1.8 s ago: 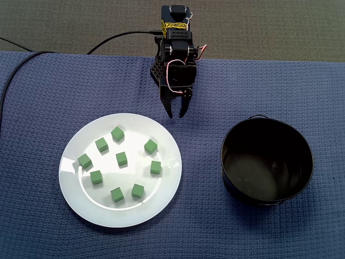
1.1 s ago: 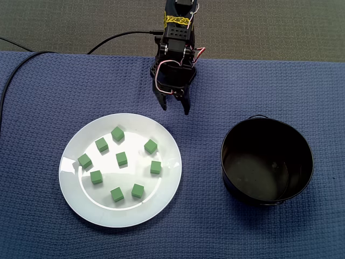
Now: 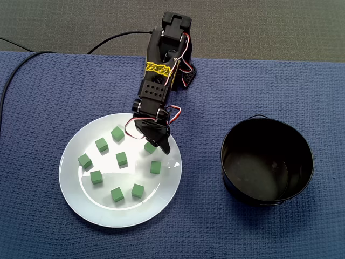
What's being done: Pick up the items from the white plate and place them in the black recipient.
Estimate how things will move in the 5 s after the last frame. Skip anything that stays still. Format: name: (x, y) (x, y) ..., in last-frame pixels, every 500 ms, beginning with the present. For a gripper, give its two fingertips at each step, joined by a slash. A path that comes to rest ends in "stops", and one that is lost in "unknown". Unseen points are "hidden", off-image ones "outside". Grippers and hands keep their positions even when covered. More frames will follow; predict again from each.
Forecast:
green cube: (150, 146) (150, 147) (150, 147) (195, 130) (239, 136) (265, 167) (264, 174) stops
gripper: (149, 137)/(158, 150) (146, 141)/(155, 151) (145, 146)/(146, 148) (139, 138)/(140, 140) (258, 136)/(261, 137) (256, 164)/(262, 166) (194, 156)/(229, 161) (147, 158)/(180, 162) (141, 167)/(171, 173) (142, 168)/(165, 173) (142, 169)/(144, 169)

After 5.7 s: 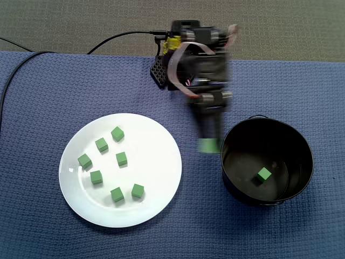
green cube: (210, 146) (268, 170) (268, 175) stops
green cube: (118, 134) (118, 134) (118, 134) hidden (118, 134) (118, 134) (118, 134) (117, 134) (116, 134) (115, 135) (210, 137)
gripper: (199, 150)/(200, 151) (265, 169)/(266, 170) (246, 156)/(275, 174) (122, 144)/(139, 172) (120, 117)/(138, 142) (123, 122)/(140, 144) (110, 122)/(129, 140) (111, 130)/(129, 147) (113, 130)/(115, 132) (110, 132)/(111, 134) (209, 130)/(210, 130)

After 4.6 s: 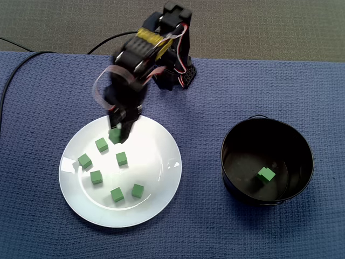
green cube: (268, 175) (268, 175) (268, 175) (269, 177) (269, 177) (269, 177) (269, 177) (269, 177) (269, 177) (269, 178) (271, 184)
green cube: (115, 135) (233, 138) (256, 166) (252, 161) stops
green cube: (122, 159) (122, 159) (122, 159) (122, 159) (122, 159) (122, 159) (122, 159) hidden (132, 138) (266, 149) (267, 151)
gripper: (114, 133)/(115, 134) (233, 138)/(234, 139) (253, 155)/(264, 164) (154, 144)/(165, 169) (114, 146)/(122, 170) (115, 150)/(123, 172) (115, 153)/(121, 171) (116, 153)/(117, 154) (107, 131)/(107, 132) (267, 160)/(269, 160) (250, 163)/(268, 171)

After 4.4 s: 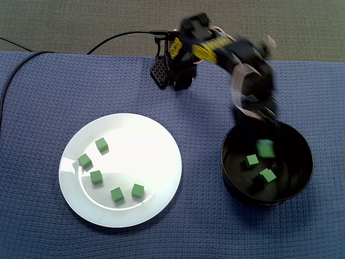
green cube: (269, 177) (271, 183) (272, 189) (273, 193) stops
green cube: (137, 190) (137, 190) (137, 190) (137, 190) (137, 190) hidden hidden hidden (275, 159) (281, 184) (281, 184)
gripper: (256, 152)/(258, 152) (256, 163)/(269, 166) (151, 162)/(145, 183) (141, 173)/(125, 194) (145, 181)/(133, 200) (140, 181)/(139, 182) (155, 164)/(155, 166) (279, 140)/(281, 140) (264, 153)/(280, 156) (187, 119)/(213, 126) (86, 111)/(94, 132)

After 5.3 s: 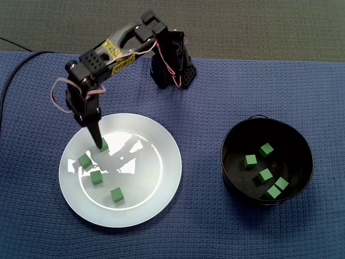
green cube: (102, 145) (102, 145) (102, 145) (100, 142) (94, 132) (230, 127) (265, 159) (259, 177) (253, 187) stops
gripper: (80, 126)/(89, 147) (85, 135)/(94, 156) (92, 137)/(99, 156) (92, 141)/(94, 145) (73, 135)/(73, 136) (233, 118)/(235, 118) (259, 162)/(260, 163) (244, 157)/(266, 176) (96, 137)/(65, 149) (88, 150)/(58, 161) (96, 153)/(71, 165)

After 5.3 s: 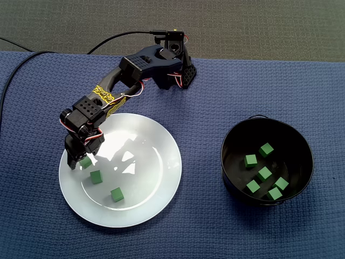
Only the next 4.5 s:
green cube: (85, 161) (81, 137) (78, 114) (196, 122) (230, 150) (250, 168) stops
gripper: (95, 155)/(81, 162) (93, 156)/(92, 156) (77, 115)/(76, 115) (277, 127)/(279, 127) (255, 162)/(257, 163) (250, 145)/(274, 153) (88, 116)/(73, 124) (84, 163)/(81, 188) (92, 167)/(95, 192) (93, 171)/(94, 187)

